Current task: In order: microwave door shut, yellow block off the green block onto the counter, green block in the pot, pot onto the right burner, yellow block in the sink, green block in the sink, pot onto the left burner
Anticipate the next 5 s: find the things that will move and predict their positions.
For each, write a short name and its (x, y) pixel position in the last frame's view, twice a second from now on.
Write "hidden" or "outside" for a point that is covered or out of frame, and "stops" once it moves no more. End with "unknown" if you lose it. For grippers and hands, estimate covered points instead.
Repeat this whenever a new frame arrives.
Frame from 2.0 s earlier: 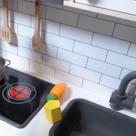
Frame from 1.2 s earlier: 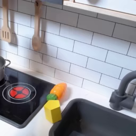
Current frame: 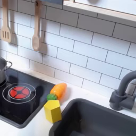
steel pot: (2, 70) (4, 76) (6, 82) (10, 87) (13, 91) (14, 92) stops
green cube block: hidden hidden hidden (5, 87) (8, 90) (10, 92) stops
gripper: outside outside (2, 76) (8, 82) (15, 87) (20, 79) (35, 84) (54, 99) (62, 103) (64, 107) (59, 106)

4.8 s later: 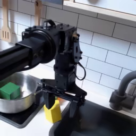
yellow pentagonal block: (53, 111) (53, 111) (53, 111) (53, 111) (53, 111) (54, 111) (54, 111) (56, 111) (66, 112) (79, 118) (82, 125)
gripper: (63, 107) (54, 104) (55, 101) (51, 102) (53, 104) (54, 107) (54, 111) (55, 111) (68, 111) (82, 118) (88, 122)

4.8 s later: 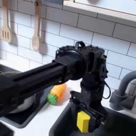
steel pot: (14, 92) (14, 92) (14, 92) (14, 92) (14, 92) (14, 92) (14, 92) (14, 92) (14, 92) (13, 91) (12, 91)
yellow pentagonal block: (84, 121) (79, 129) (76, 134) stops
gripper: (86, 122) (87, 121) (65, 101) (42, 82) (19, 74) (7, 72) (6, 79) (7, 84) (8, 90) (10, 89) (14, 90)

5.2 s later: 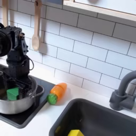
green cube block: (16, 94) (25, 83) (38, 77) (59, 94) (75, 104) (84, 114) (85, 127) (90, 128) (92, 128) stops
gripper: (17, 90) (26, 79) (42, 73) (62, 92) (78, 102) (87, 113) (88, 115) (81, 103) (61, 86) (37, 76) (15, 71)

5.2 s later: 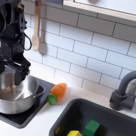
steel pot: (15, 93) (15, 93) (15, 93) (12, 91) (10, 87) (7, 84) (5, 80) (5, 79) (4, 78) (3, 76) (3, 76)
gripper: (11, 73) (16, 81) (12, 88) (4, 88) outside outside outside outside outside outside outside

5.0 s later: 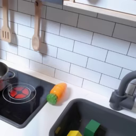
steel pot: (3, 76) (3, 76) (3, 76) (3, 76) (3, 76) (3, 76) (2, 75) (2, 74) stops
gripper: outside outside outside (0, 64) outside outside outside outside outside outside outside

